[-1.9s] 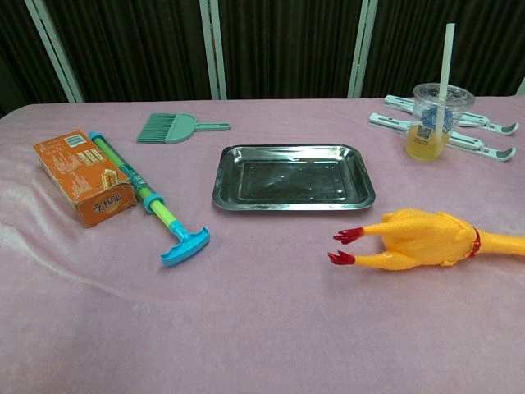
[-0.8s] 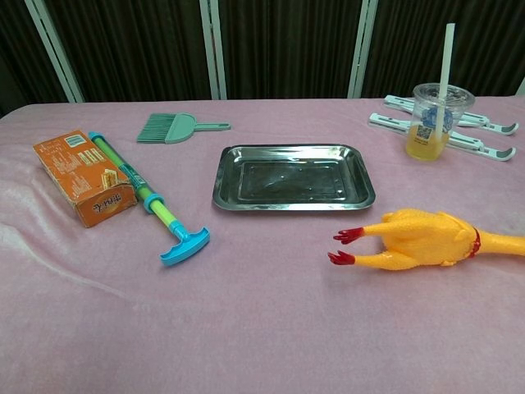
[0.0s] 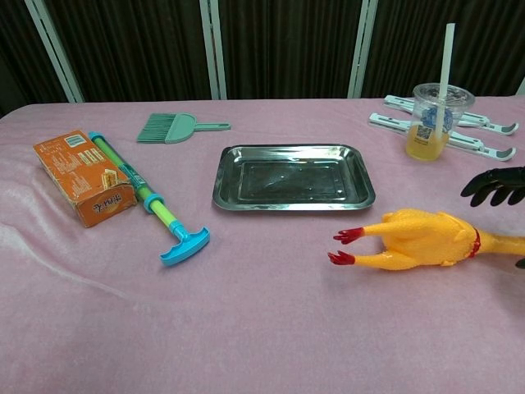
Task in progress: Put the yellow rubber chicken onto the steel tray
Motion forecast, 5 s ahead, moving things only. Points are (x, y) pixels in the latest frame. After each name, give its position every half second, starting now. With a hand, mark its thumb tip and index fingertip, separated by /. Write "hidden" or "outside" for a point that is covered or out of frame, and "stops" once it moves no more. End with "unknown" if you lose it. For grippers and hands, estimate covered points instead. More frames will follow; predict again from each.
yellow rubber chicken: (443, 240) (443, 240) (443, 241) (437, 238) (421, 215) (394, 185) (362, 169) (339, 159) (328, 144) (330, 142) (336, 135)
left robot hand: outside outside outside outside outside (90, 137)/(128, 36) (158, 144)/(190, 46) (240, 163)/(265, 74) (279, 173)/(299, 99) (278, 149)/(285, 103) (288, 133)/(289, 97)
right robot hand: (517, 264)/(462, 195) (509, 259)/(477, 218) (492, 257)/(487, 232) (486, 254)/(500, 236) (479, 236)/(492, 214) (456, 208)/(468, 182) (419, 193)/(430, 165) (392, 183)/(404, 155) (381, 168)/(395, 141) (384, 163)/(399, 137) (390, 159)/(405, 132)

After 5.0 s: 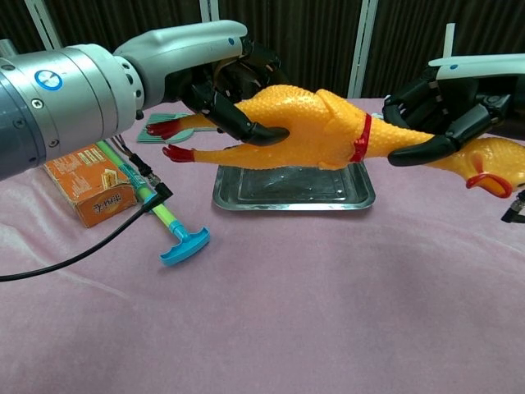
yellow rubber chicken: (336, 135) (346, 131) (345, 124) (347, 113) (347, 108) (348, 115) (342, 119) (343, 114) (355, 122) (362, 129) (361, 131)
left robot hand: (288, 133)/(289, 97) (273, 149)/(278, 76) (276, 154)/(281, 89) (287, 128)/(278, 80) (287, 120)/(273, 75) (284, 131)/(281, 67) (297, 145)/(295, 75) (300, 126)/(289, 73) (286, 132)/(286, 57) (258, 116)/(259, 20) (163, 71)/(132, 10)
right robot hand: (390, 159)/(405, 132) (396, 152)/(411, 126) (396, 144)/(409, 117) (400, 137)/(414, 108) (401, 135)/(415, 106) (402, 139)/(415, 110) (395, 141)/(409, 112) (396, 140)/(410, 111) (406, 143)/(420, 115) (413, 148)/(428, 122) (396, 145)/(409, 124)

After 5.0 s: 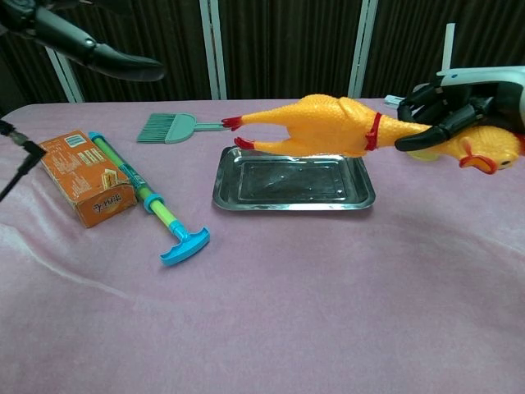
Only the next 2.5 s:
yellow rubber chicken: (361, 131) (322, 139) (315, 155) (321, 171) (324, 181) (322, 182)
left robot hand: (163, 71)/(132, 10) (129, 102)/(133, 10) (128, 113)/(136, 27) (122, 110)/(130, 26) (100, 105)/(104, 18) (71, 100)/(71, 8)
right robot hand: (396, 145)/(409, 124) (347, 149)/(360, 132) (337, 166)/(349, 149) (341, 173)/(339, 135) (355, 163)/(343, 110) (373, 141)/(359, 86)

